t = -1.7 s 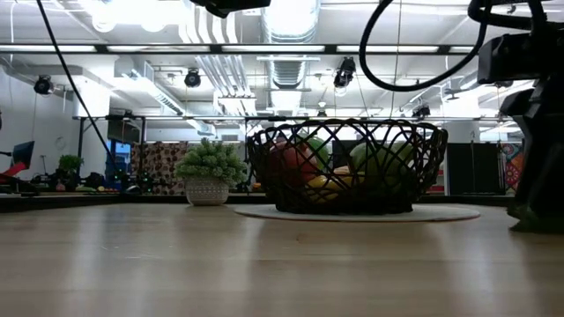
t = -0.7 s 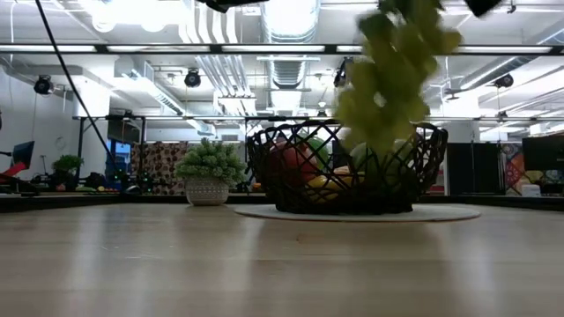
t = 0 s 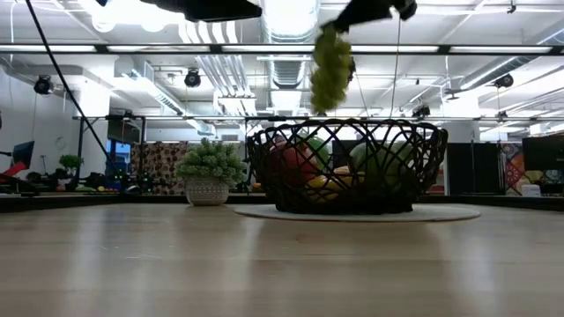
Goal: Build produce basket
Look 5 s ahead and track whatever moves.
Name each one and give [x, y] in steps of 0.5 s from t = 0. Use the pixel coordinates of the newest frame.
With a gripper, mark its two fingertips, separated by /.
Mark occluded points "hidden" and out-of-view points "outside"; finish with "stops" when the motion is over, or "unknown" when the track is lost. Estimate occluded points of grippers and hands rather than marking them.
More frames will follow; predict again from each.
green grape bunch: [330, 70] [354, 98] [378, 125] [392, 141] [408, 143] stops
robot's left gripper: [260, 12]/[256, 11] [243, 11]/[240, 10] [240, 11]/[237, 9] [240, 11]/[237, 9] [239, 13]/[236, 12] [238, 21]/[234, 21] [237, 24]/[234, 24] [235, 30]/[234, 31] stops
robot's right gripper: [336, 21]/[336, 21] [350, 68]/[350, 68] [389, 103]/[389, 103] [389, 105]/[391, 105] [383, 87]/[393, 91] [454, 94]/[457, 95] [539, 103]/[545, 106] outside outside outside outside

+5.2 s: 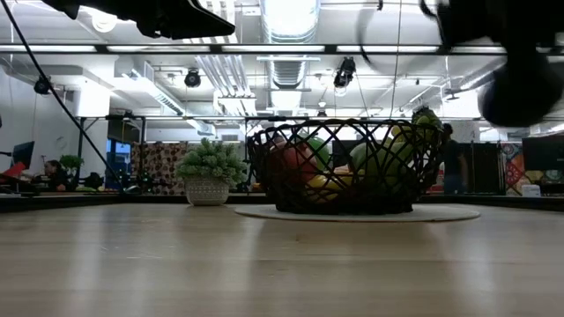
dark avocado: [520, 92] [359, 70] [348, 113] [344, 132] [339, 151] [337, 158] stops
robot's left gripper: [234, 29]/[232, 30] [233, 28]/[231, 29] [232, 27]/[231, 29] [232, 26]/[231, 26] [236, 50]/[236, 46] [284, 81]/[284, 81] [309, 96]/[312, 96] [312, 126]/[314, 126] [303, 136]/[303, 136] [302, 132]/[303, 132] [283, 80]/[283, 80]
robot's right gripper: [524, 86]/[525, 125] [346, 64]/[361, 73] [334, 108]/[349, 115] [324, 119]/[345, 123] [356, 75]/[371, 83] [374, 98]/[385, 101] [372, 93]/[372, 96] [376, 99]/[376, 102] stops

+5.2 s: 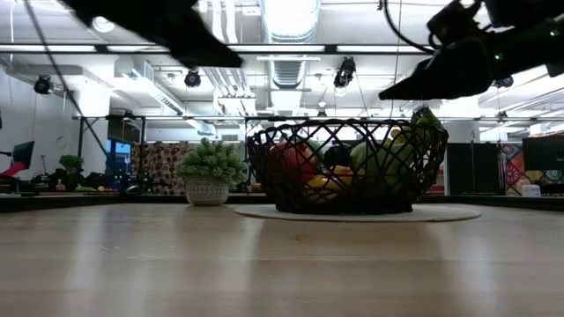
robot's left gripper: [246, 64]/[246, 64] [169, 54]/[169, 53] [150, 71]/[149, 71] [149, 70]/[149, 70] [150, 73]/[149, 72] [150, 73]/[149, 72] [150, 77]/[150, 77] stops
robot's right gripper: [382, 93]/[378, 94] [417, 69]/[410, 77] [431, 71]/[423, 79] [438, 50]/[430, 57] [450, 27]/[442, 42] [444, 36]/[437, 57] stops

